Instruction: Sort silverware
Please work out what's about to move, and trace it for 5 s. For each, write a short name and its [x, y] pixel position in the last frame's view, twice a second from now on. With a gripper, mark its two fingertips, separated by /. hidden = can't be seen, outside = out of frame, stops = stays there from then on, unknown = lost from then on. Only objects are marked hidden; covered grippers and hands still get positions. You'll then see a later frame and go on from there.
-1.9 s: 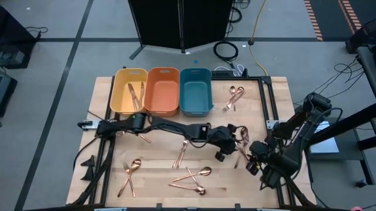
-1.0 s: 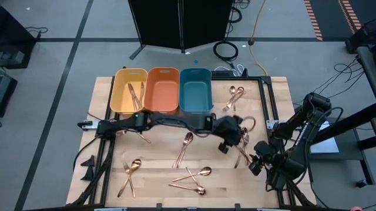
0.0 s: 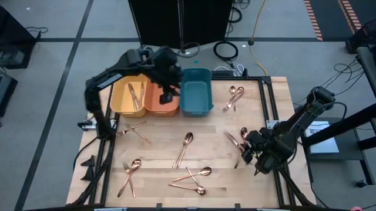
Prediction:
copper knife: [237, 145] [237, 145] [237, 145] [234, 142] [228, 135] [220, 126] [204, 121] [201, 119] [200, 119] [201, 117] [186, 103]
robot's left gripper: [180, 89]/[179, 96] [173, 101]/[173, 108] [176, 104]/[176, 111] [177, 106]/[177, 112] [178, 107]/[177, 113] [188, 119]/[186, 126] [203, 126]/[201, 134] [204, 123]/[202, 131] [203, 125]/[203, 126] [203, 125]/[203, 125] [200, 115]/[200, 116]
robot's right gripper: [241, 143]/[245, 139] [237, 144]/[241, 140] [237, 148]/[241, 144] [237, 150]/[240, 147] [232, 146]/[232, 145] [218, 126]/[218, 126] [200, 121]/[200, 120] [197, 119]/[198, 118] [197, 119]/[198, 118] [198, 121]/[200, 115] [210, 127]/[213, 118]

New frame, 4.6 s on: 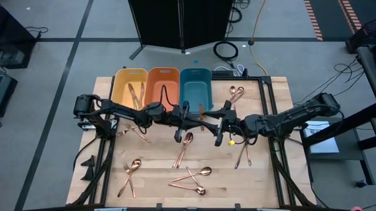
copper knife: [201, 117] [182, 99] [162, 82] [148, 75] [141, 84] [133, 93] [129, 98] stops
robot's left gripper: [202, 123]/[202, 124] [198, 112]/[198, 113] [170, 89]/[171, 89] [141, 87]/[141, 87] [132, 97]/[132, 97] [133, 103]/[136, 103] [135, 86]/[137, 87] [146, 97]/[148, 99] [169, 121]/[169, 124] [184, 146]/[183, 150] [193, 164]/[193, 168]
robot's right gripper: [201, 121]/[203, 113] [210, 129]/[213, 120] [210, 141]/[213, 133] [208, 141]/[211, 133] [208, 143]/[210, 134] [208, 143]/[210, 134] [207, 142]/[210, 134] [205, 143]/[208, 134] [204, 143]/[207, 134] [207, 155]/[207, 147] [221, 161]/[222, 153]

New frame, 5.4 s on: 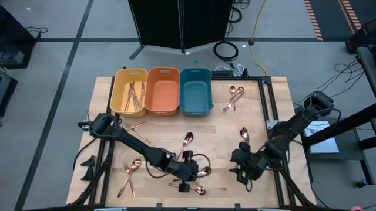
copper spoon: [194, 174] [194, 174] [194, 174] [195, 173] [198, 172] [189, 144] [178, 109] [168, 83] [165, 89] [164, 92] [167, 94]
robot's left gripper: [199, 173]/[198, 177] [197, 173]/[197, 177] [197, 172]/[197, 176] [197, 170]/[197, 173] [199, 170]/[199, 170] [201, 151]/[201, 151] [186, 95]/[186, 95] [168, 80]/[168, 80] [166, 87]/[166, 87] [164, 88]/[165, 89] [170, 84]/[173, 85]
robot's right gripper: [230, 170]/[231, 162] [235, 176]/[236, 167] [235, 175]/[236, 166] [235, 175]/[235, 166] [234, 174]/[235, 165] [233, 173]/[234, 164] [232, 173]/[233, 164] [234, 174]/[234, 165] [232, 171]/[233, 162] [228, 169]/[229, 160] [228, 169]/[229, 160]

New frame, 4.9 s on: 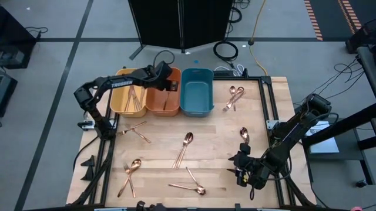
copper spoon: [130, 176] [130, 176] [130, 176] [130, 176] [130, 176] [130, 176] [131, 176] [132, 174] [132, 172] [138, 169] [156, 156]
copper fork: [129, 179] [129, 179] [129, 179] [129, 179] [129, 179] hidden hidden hidden hidden hidden [128, 170]
robot's left gripper: [167, 86]/[171, 86] [184, 82]/[187, 84] [193, 117]/[195, 120] [163, 157]/[164, 162] [141, 171]/[144, 175] [130, 174]/[133, 177] [129, 172]/[132, 176] [129, 173]/[132, 176] [130, 172]/[131, 172] [139, 167]/[139, 167] [160, 156]/[160, 156]
robot's right gripper: [228, 169]/[229, 160] [228, 168]/[229, 159] [227, 167]/[228, 158] [227, 166]/[228, 157] [224, 169]/[224, 160] [223, 173]/[224, 163] [223, 175]/[223, 166] stops

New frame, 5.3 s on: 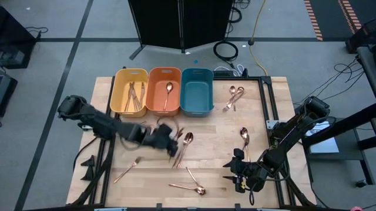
copper spoon: [175, 142] [170, 88] [167, 86] [172, 91] [174, 95] stops
robot's left gripper: [178, 142]/[178, 142] [172, 91]/[172, 91] [168, 86]/[168, 86] [167, 88]/[168, 88] [170, 75]/[173, 76] [193, 89]/[195, 92] [198, 111]/[199, 115] [181, 100]/[182, 104] [181, 102]/[182, 106] stops
robot's right gripper: [223, 176]/[224, 167] [225, 173]/[225, 164] [220, 165]/[220, 156] [216, 154]/[217, 145] [218, 149]/[218, 140] [223, 134]/[226, 126] [232, 107]/[239, 104] [234, 94]/[241, 93] [231, 94]/[238, 94] [234, 93]/[240, 93] [237, 93]/[238, 93]

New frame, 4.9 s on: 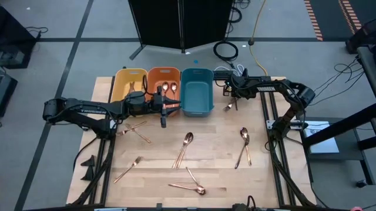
copper spoon: [236, 97] [235, 92] [221, 91] [206, 93] [201, 96] [195, 99] [194, 101] [189, 97] [164, 75] [158, 84] [161, 88]
copper fork: [234, 101] [241, 104] stops
robot's left gripper: [181, 102]/[182, 107] [181, 104]/[182, 108] [190, 104]/[190, 108] [198, 106]/[198, 110] [198, 109]/[198, 112] [198, 110]/[198, 114] [198, 112]/[198, 112] [197, 107]/[197, 107] [169, 84]/[169, 84] [157, 90]/[157, 90] [160, 93]/[161, 93]
robot's right gripper: [236, 93]/[238, 93] [237, 90]/[237, 90] [222, 83]/[222, 83] [202, 96]/[202, 96] [194, 101]/[194, 101] [192, 103]/[193, 102] [192, 104]/[192, 103] [199, 106]/[201, 100] [205, 113]/[208, 106] [204, 121]/[206, 114] [205, 121]/[207, 114]

